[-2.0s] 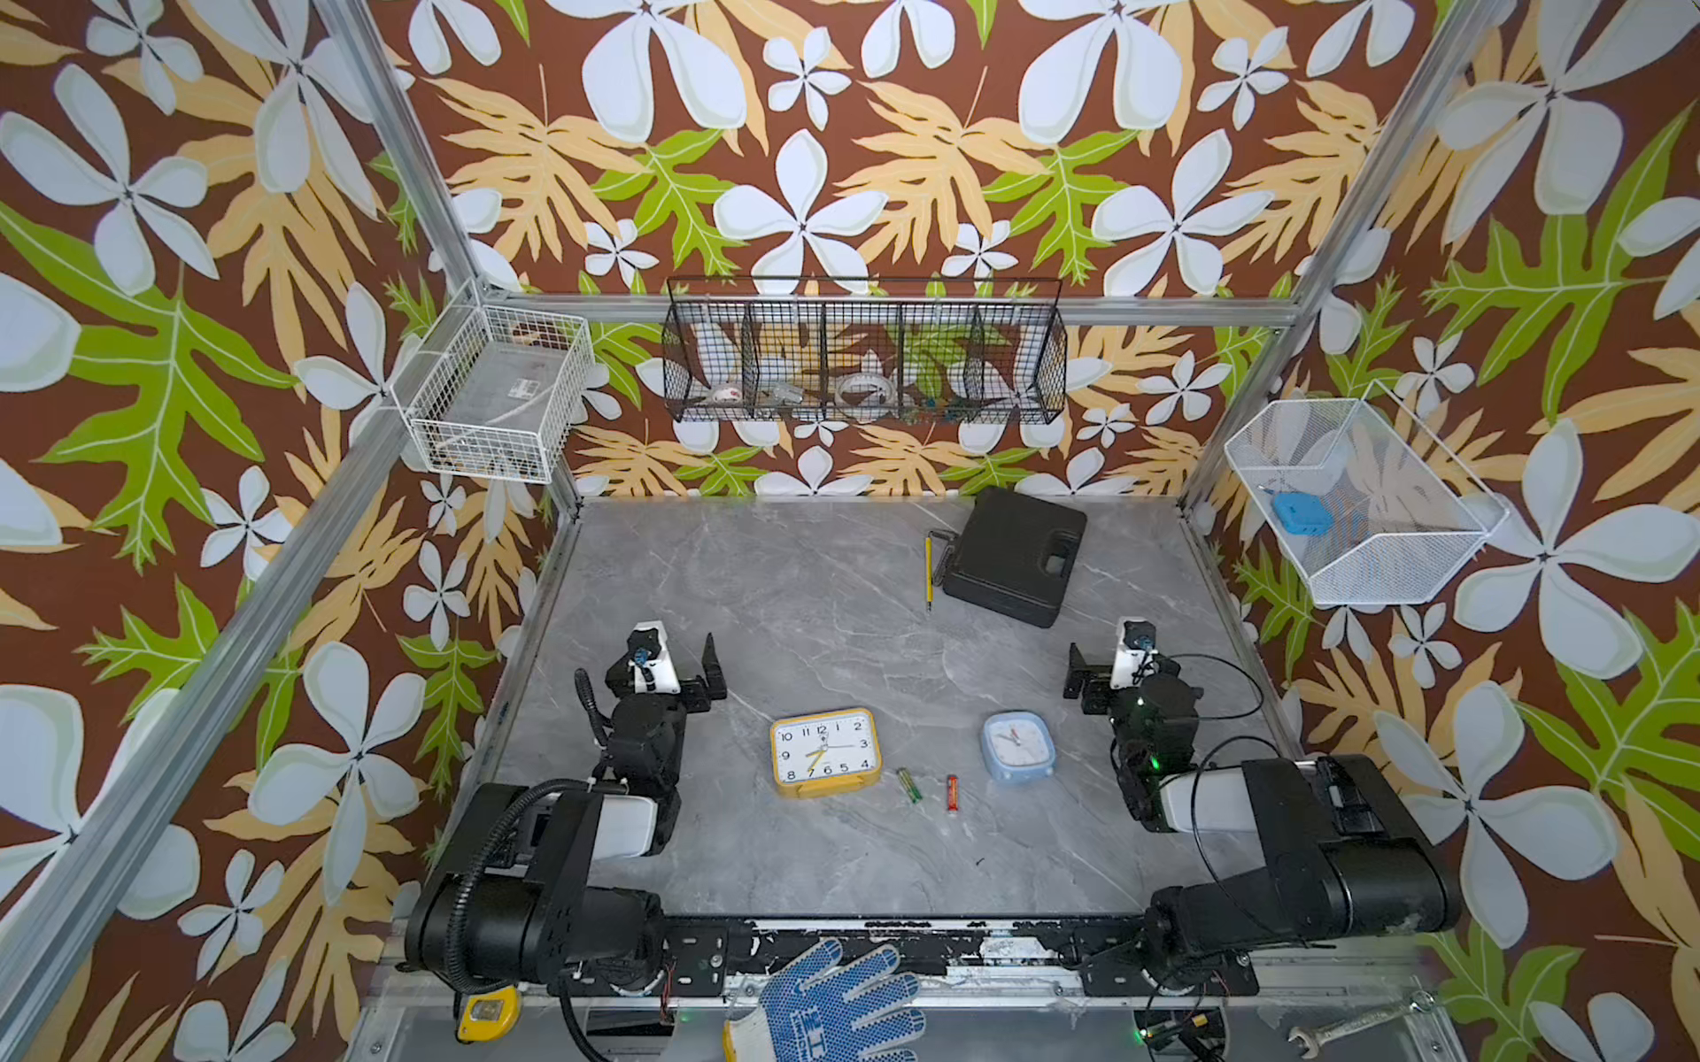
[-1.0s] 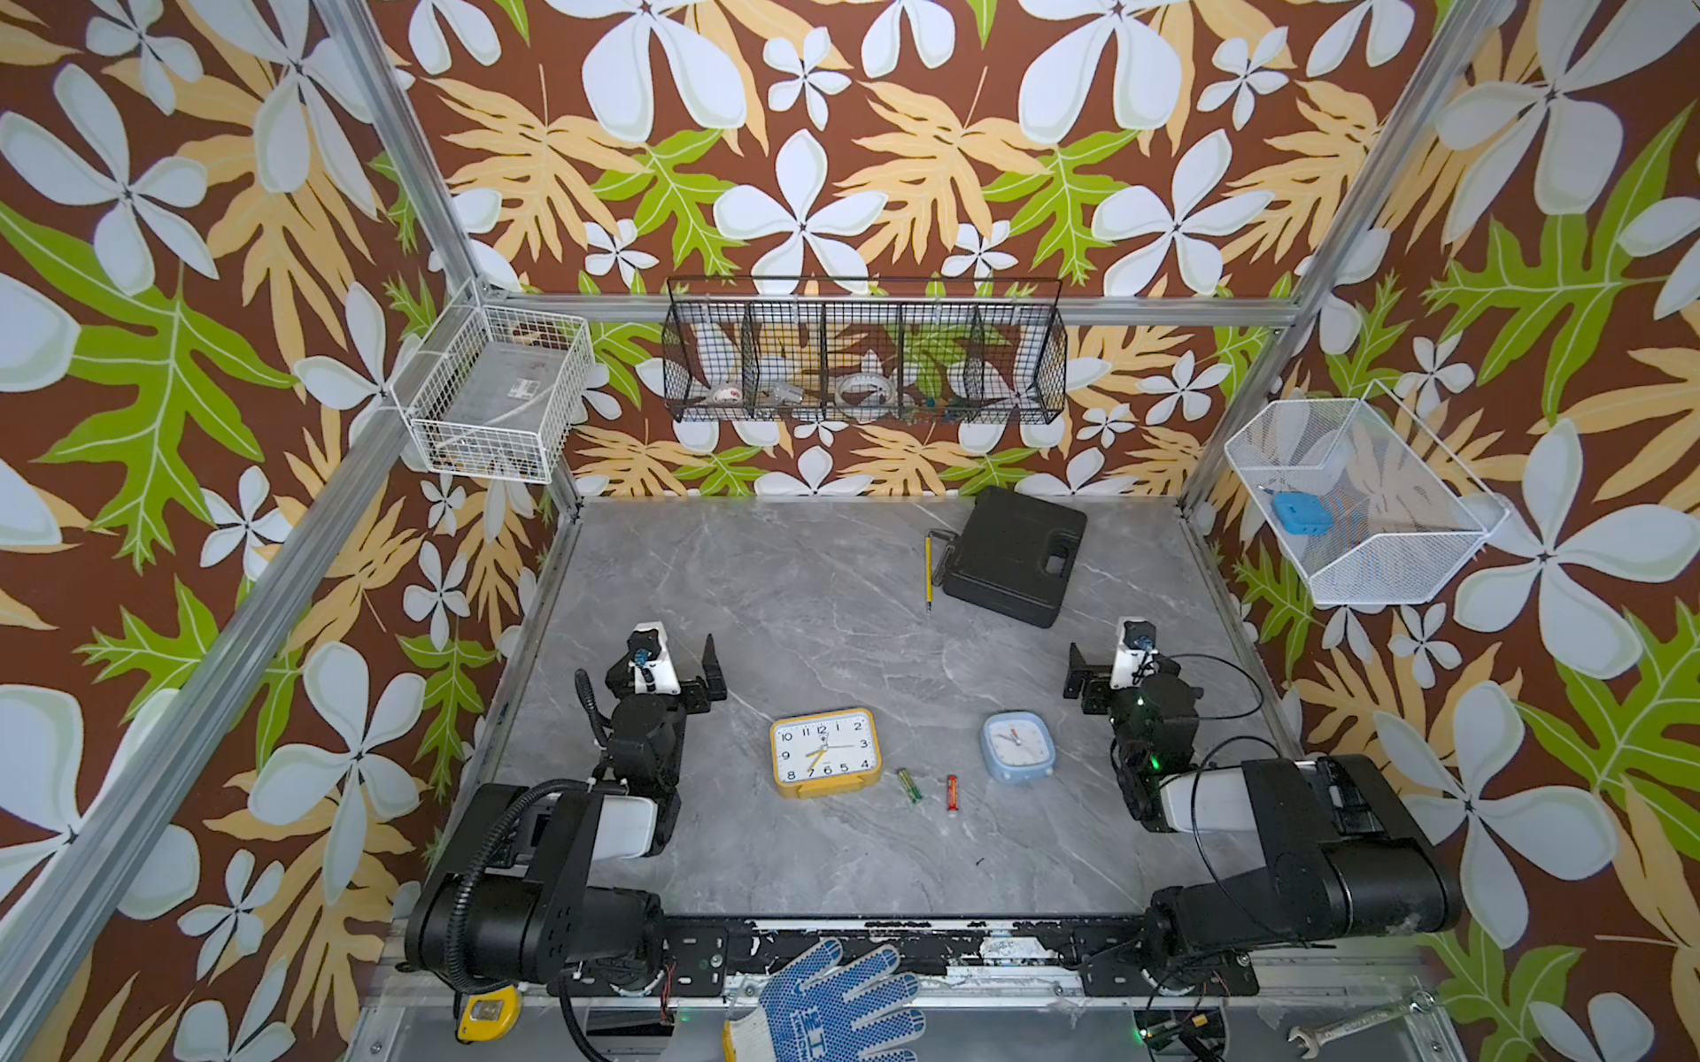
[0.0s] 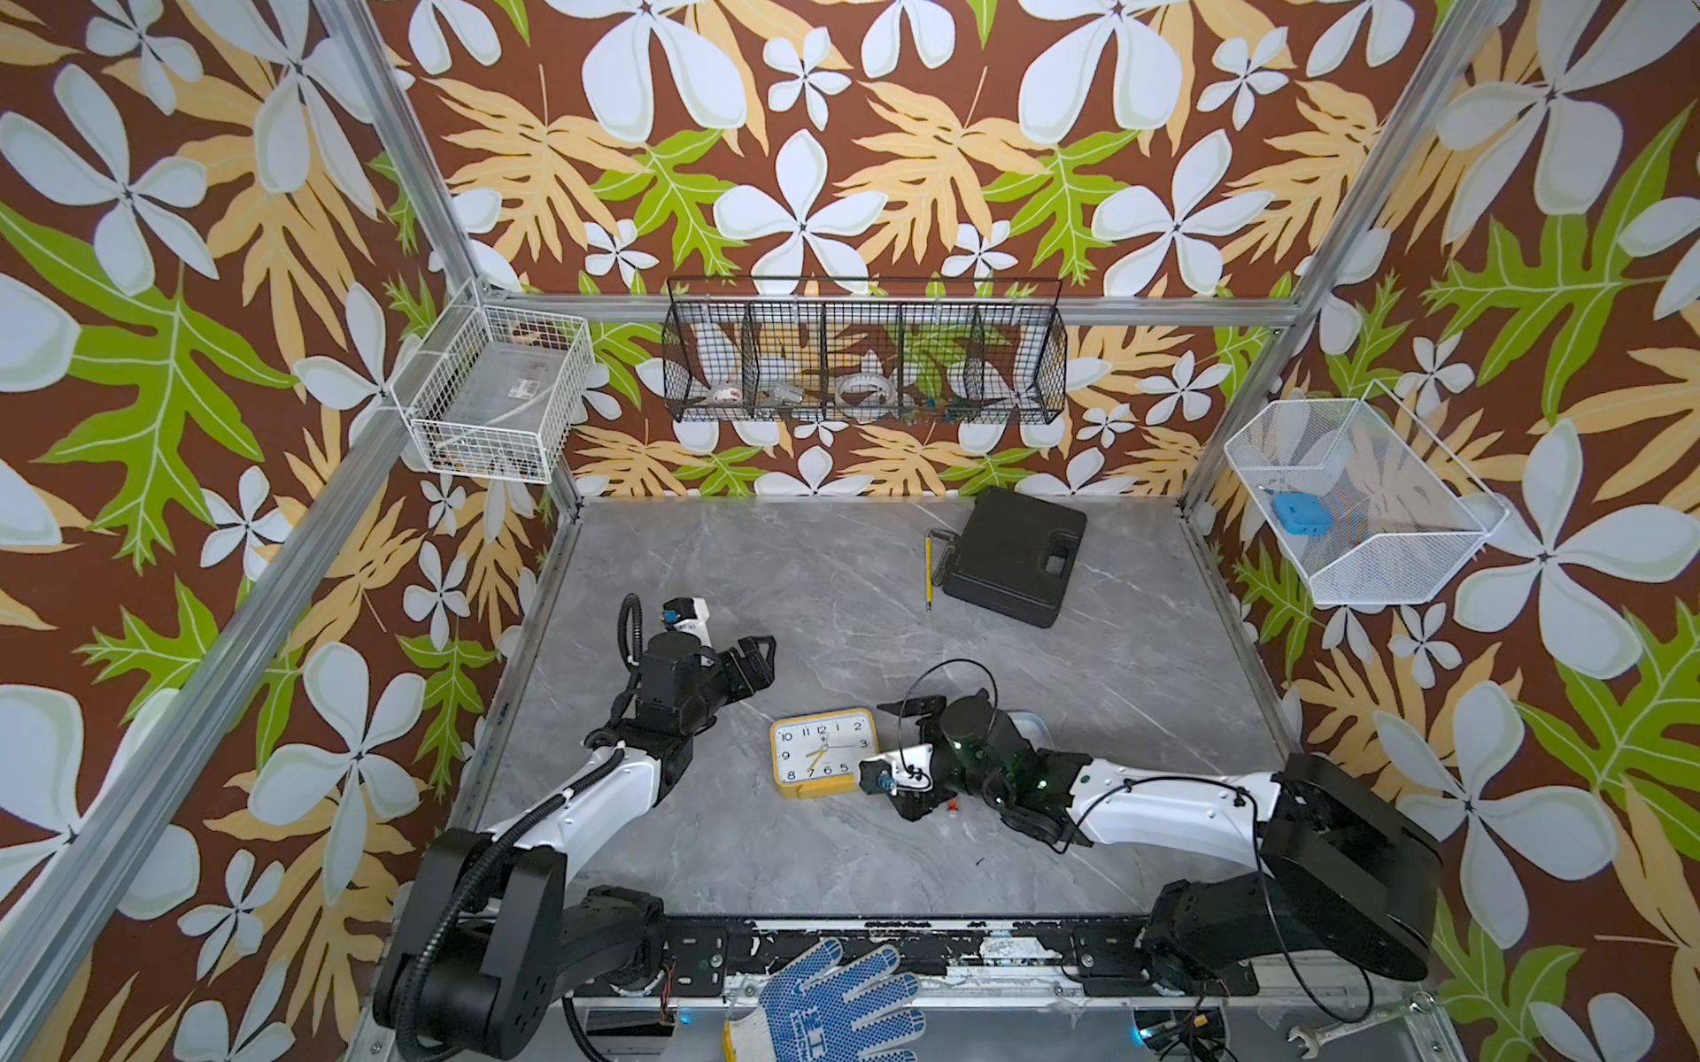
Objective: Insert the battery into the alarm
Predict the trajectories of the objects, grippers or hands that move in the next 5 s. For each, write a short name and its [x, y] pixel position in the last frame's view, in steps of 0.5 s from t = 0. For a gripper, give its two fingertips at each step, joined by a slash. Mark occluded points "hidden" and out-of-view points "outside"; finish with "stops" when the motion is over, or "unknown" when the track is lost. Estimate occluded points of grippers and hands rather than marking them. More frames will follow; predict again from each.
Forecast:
yellow alarm clock: [823, 751] [821, 751] [810, 714] [797, 685] [800, 684] [802, 683] [805, 682] [815, 677] [825, 664] [830, 657] [838, 660]
robot's left gripper: [728, 658]/[773, 641] [750, 676]/[793, 658] [764, 681]/[805, 661] [766, 697]/[802, 670] [745, 665]/[766, 649] [747, 691]/[748, 689] [764, 691]/[765, 690] [777, 683]/[779, 682] [791, 678]/[793, 677] stops
robot's right gripper: [880, 779]/[880, 708] [855, 780]/[849, 713] [856, 720]/[868, 656] [836, 667]/[863, 611] [871, 631]/[898, 606] [855, 647]/[868, 640] [844, 658]/[851, 653] [843, 664]/[849, 661] [847, 646]/[851, 643] [825, 643]/[829, 639] [819, 648]/[825, 643]

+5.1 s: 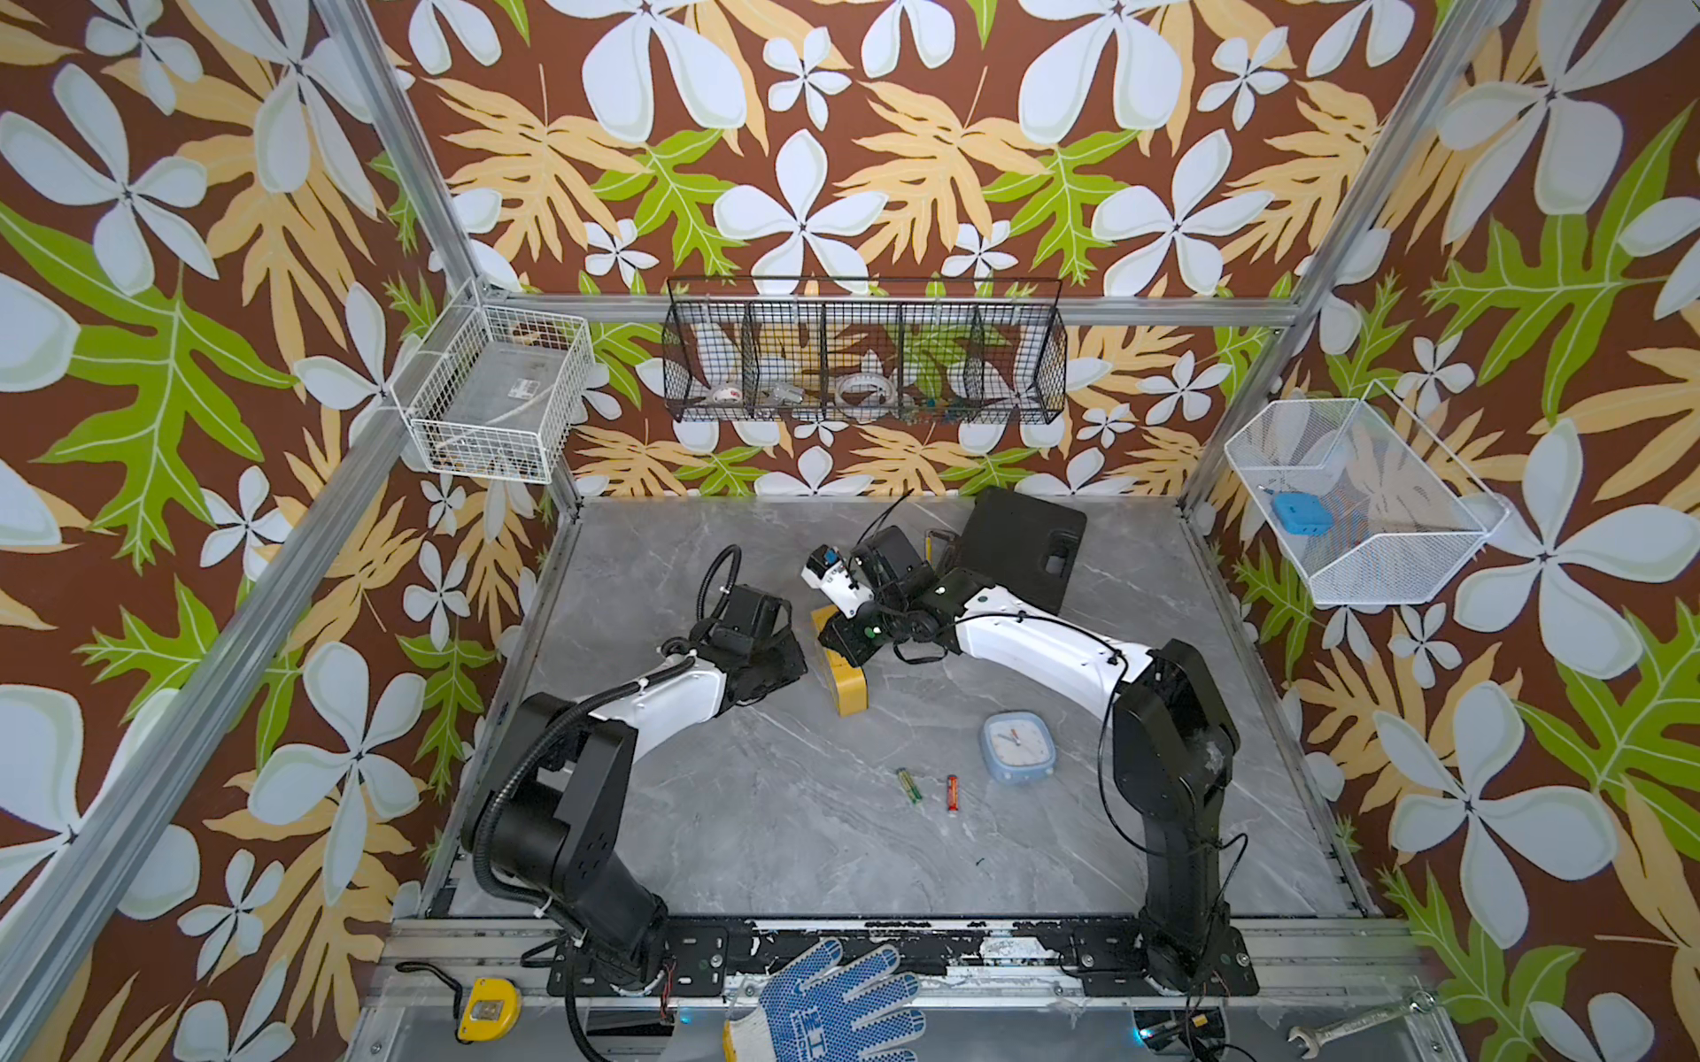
yellow alarm clock: [839, 661] [839, 661] [842, 661] [839, 664] [853, 664] [872, 666] [875, 673] [868, 680] [864, 680] [862, 668] [865, 653]
robot's left gripper: [788, 664]/[797, 660] [786, 630]/[840, 607] [808, 639]/[862, 624] [823, 645]/[852, 638] [835, 644]/[860, 634] [851, 657]/[865, 643] [837, 674]/[856, 652] [803, 676]/[838, 650] [824, 612]/[866, 600] [833, 635]/[872, 625] [822, 672]/[859, 657]
robot's right gripper: [819, 641]/[827, 635] [880, 588]/[905, 575] [936, 630]/[969, 619] [935, 640]/[965, 630] [932, 633]/[961, 623] [931, 651]/[960, 641] [921, 674]/[950, 662] [923, 699]/[954, 676] [899, 722]/[924, 687] [911, 689]/[943, 666] [914, 646]/[949, 628]

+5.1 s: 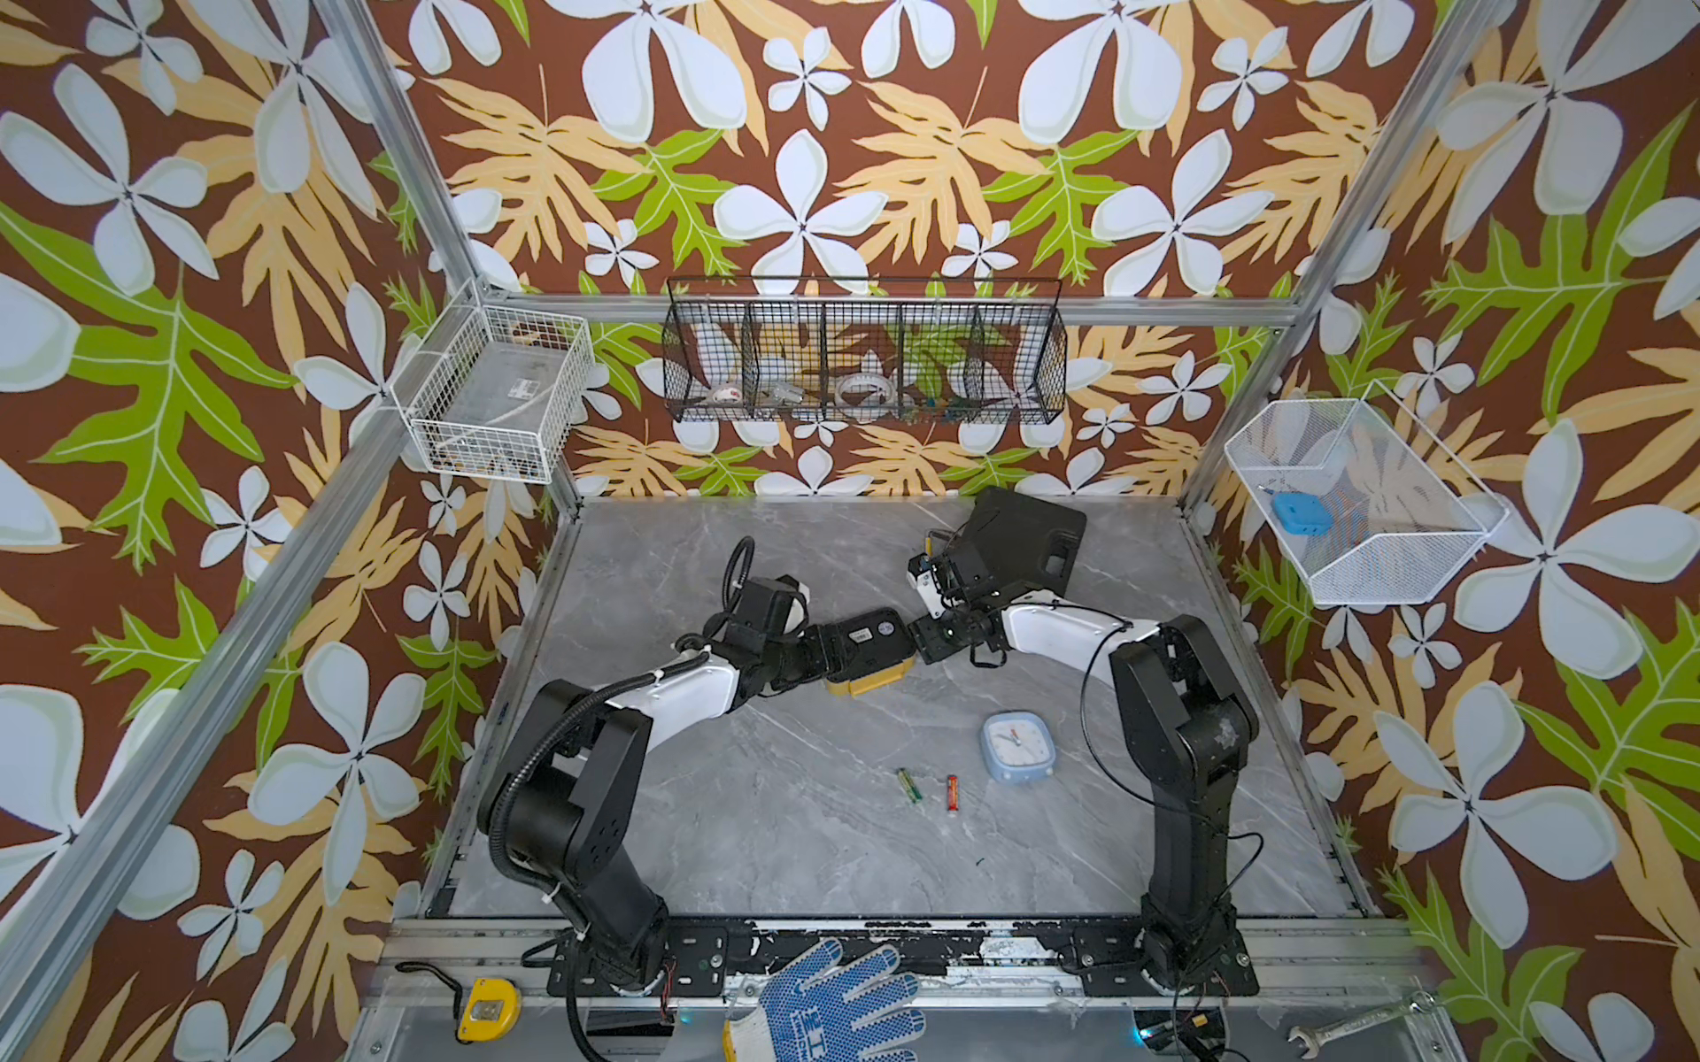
robot's left gripper: [820, 661]/[858, 647] [825, 600]/[866, 594] [830, 643]/[868, 636] [845, 680]/[880, 670] [824, 631]/[861, 615] [814, 633]/[847, 615] [811, 642]/[840, 625] stops
robot's right gripper: [914, 642]/[949, 623] [910, 682]/[940, 652] [907, 667]/[940, 643] [904, 647]/[938, 624] [892, 620]/[918, 609] [871, 634]/[892, 627] [866, 637]/[884, 630] [864, 636]/[884, 628] [854, 633]/[872, 626] [858, 637]/[870, 634] [867, 639]/[870, 639]

